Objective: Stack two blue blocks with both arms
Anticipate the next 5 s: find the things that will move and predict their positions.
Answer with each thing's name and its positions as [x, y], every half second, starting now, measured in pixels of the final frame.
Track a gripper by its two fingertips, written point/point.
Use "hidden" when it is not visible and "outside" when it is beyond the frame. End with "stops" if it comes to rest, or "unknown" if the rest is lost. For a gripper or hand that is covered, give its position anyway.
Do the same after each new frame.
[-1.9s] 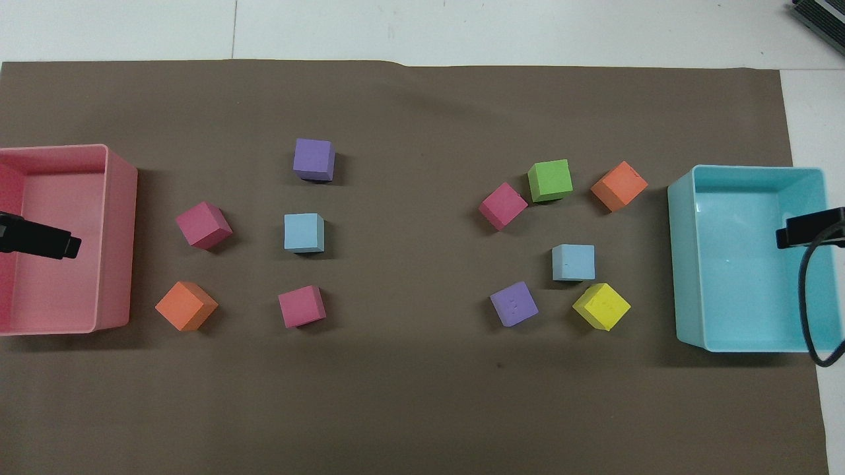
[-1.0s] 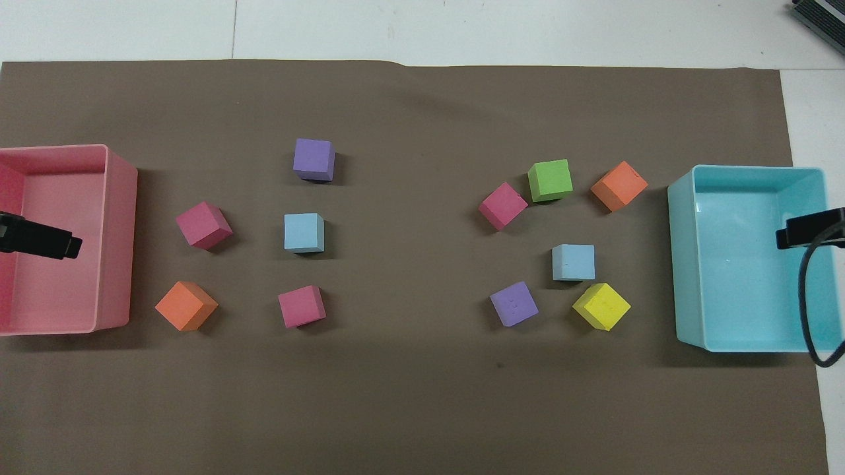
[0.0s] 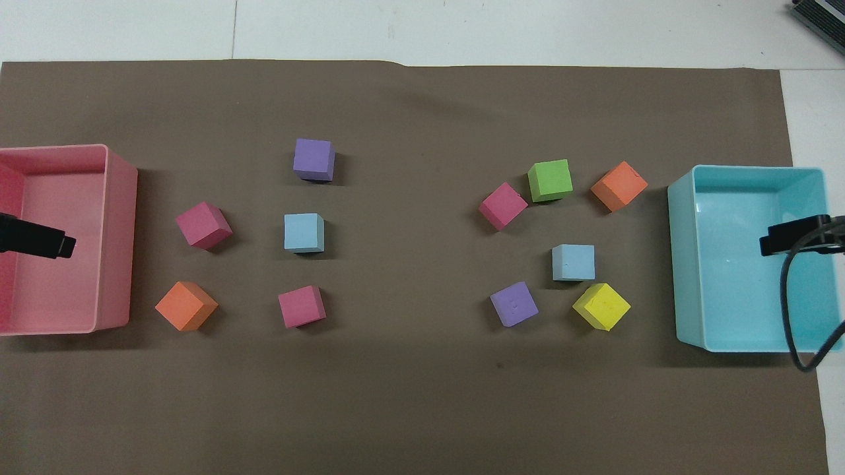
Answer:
light blue block: [573, 263] [573, 263] [573, 263] [573, 263] [573, 263] [573, 263] [573, 263] [573, 263] [575, 260] [577, 241] [547, 234]
robot's right gripper: outside/[769, 245] [766, 239]/[698, 246] [659, 237]/[603, 244] [626, 235]/[575, 239] [610, 249]/[562, 250] [602, 250]/[556, 251] [594, 256]/[550, 261] [594, 262]/[550, 267] [586, 263]/[559, 265] [594, 244]/[565, 246] [579, 231]/[548, 237]

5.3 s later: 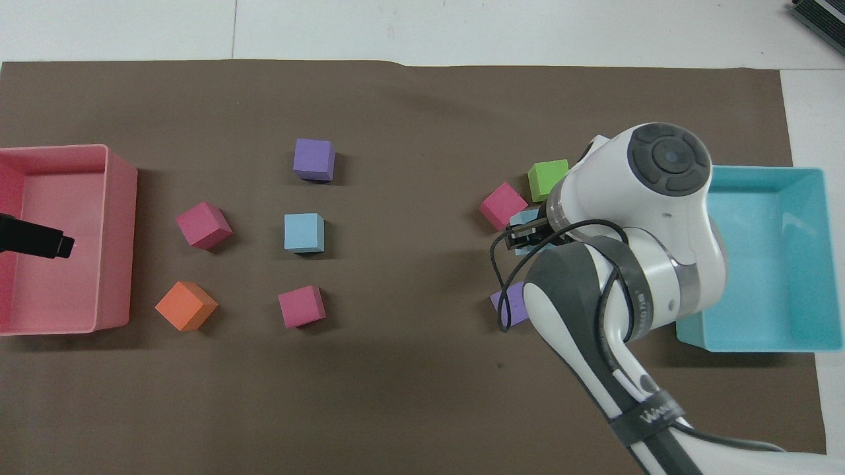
light blue block: [531, 231] hidden hidden hidden hidden hidden hidden [416, 253] stops
robot's left gripper: [61, 245]/outside [61, 246]/outside [61, 246]/outside [64, 246]/outside [64, 246]/outside [64, 245]/outside [62, 245]/outside [68, 247]/outside [69, 250]/outside [110, 237]/[32, 226] [187, 222]/[117, 214]
robot's right gripper: [552, 232]/[520, 240] [473, 237]/[442, 241] [435, 239]/[406, 242] [426, 248]/[397, 252] [429, 254]/[402, 258] [430, 254]/[402, 259] [437, 252]/[395, 260] [445, 234]/[397, 242] [494, 227]/[441, 231] [514, 224]/[468, 228] [489, 245]/[451, 245]

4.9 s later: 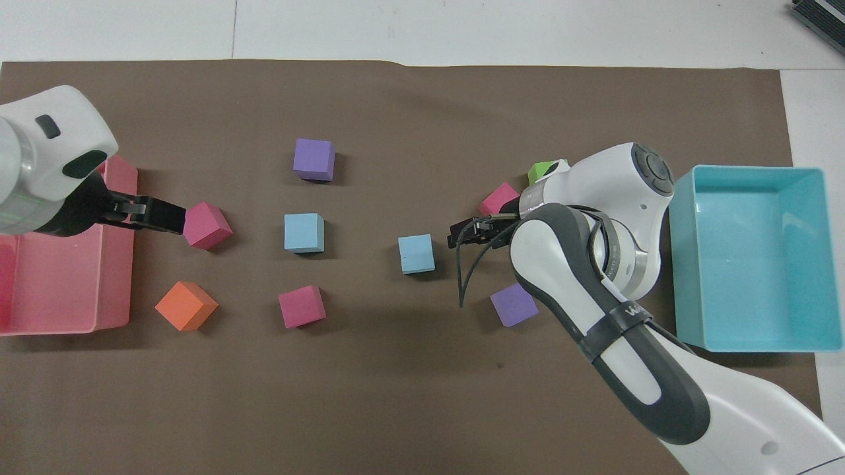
light blue block: [304, 232] [304, 232] [304, 232] [304, 232] [304, 232] [304, 232] [304, 232] [306, 232] [305, 232] [303, 227] [324, 223]
robot's left gripper: [175, 223]/[104, 215] [222, 219]/[159, 213] [286, 213]/[232, 208] [305, 214]/[255, 212] [315, 213]/[266, 213] [321, 219]/[274, 220] [325, 229]/[279, 229] [327, 234]/[283, 233] [319, 234]/[291, 233] [315, 229]/[286, 229] [330, 221]/[299, 223]
robot's right gripper: [492, 242]/[452, 241] [475, 252]/[452, 250] [463, 256]/[463, 256] [462, 254]/[461, 254] [459, 253]/[459, 253] [459, 253]/[458, 253] [455, 248]/[455, 248] stops

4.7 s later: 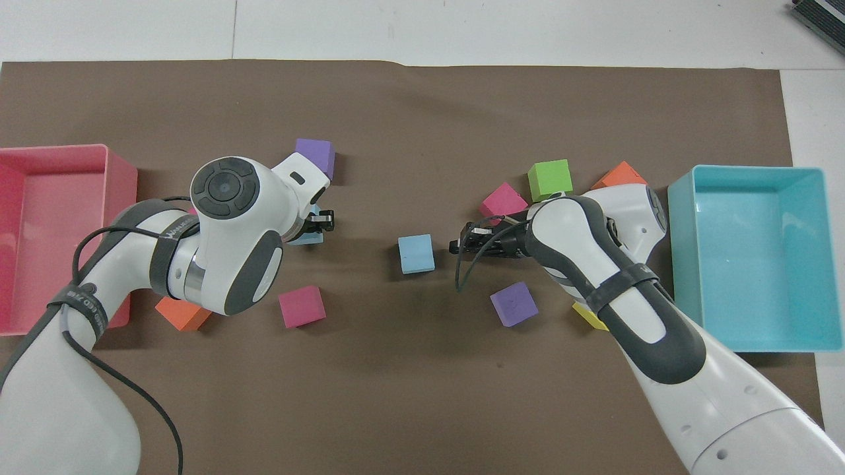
light blue block: [304, 224] [337, 222] hidden hidden hidden hidden hidden hidden hidden hidden hidden
robot's left gripper: [316, 225]/[287, 226] [348, 221]/[317, 224] [397, 228]/[365, 230] [419, 236]/[388, 237] [429, 246]/[398, 247] [428, 248]/[398, 249] [431, 252]/[400, 253] [431, 252]/[401, 254] [431, 252]/[401, 255] [437, 251]/[391, 255] [434, 245]/[384, 251]

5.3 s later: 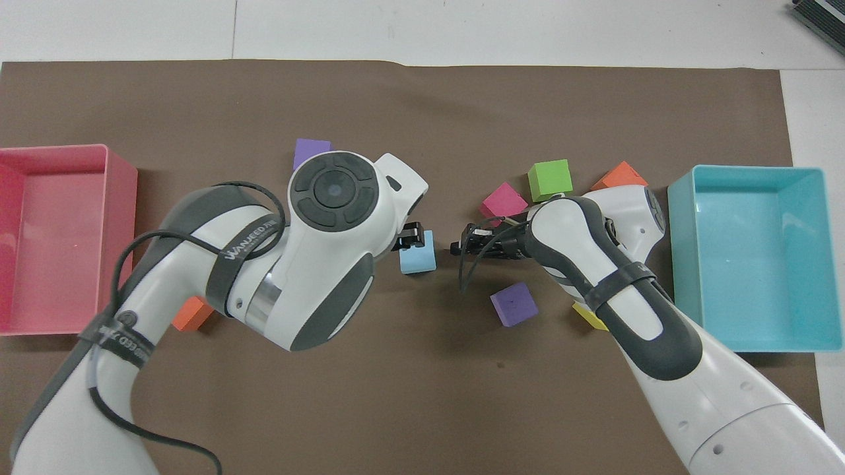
robot's left gripper: [399, 241]/[343, 247] [287, 215]/[226, 215] [177, 216]/[106, 210] [86, 235]/[7, 224] [74, 238]/outside [74, 249]/outside stops
robot's right gripper: [453, 249]/[453, 249] [455, 247]/[455, 247] [470, 242]/[460, 236] [496, 239]/[471, 223] [533, 231]/[496, 218] [602, 211]/[555, 210] [675, 197]/[619, 200] [749, 201]/[687, 200] [829, 226]/[755, 224] [825, 239]/[750, 238] [831, 247]/[754, 248]

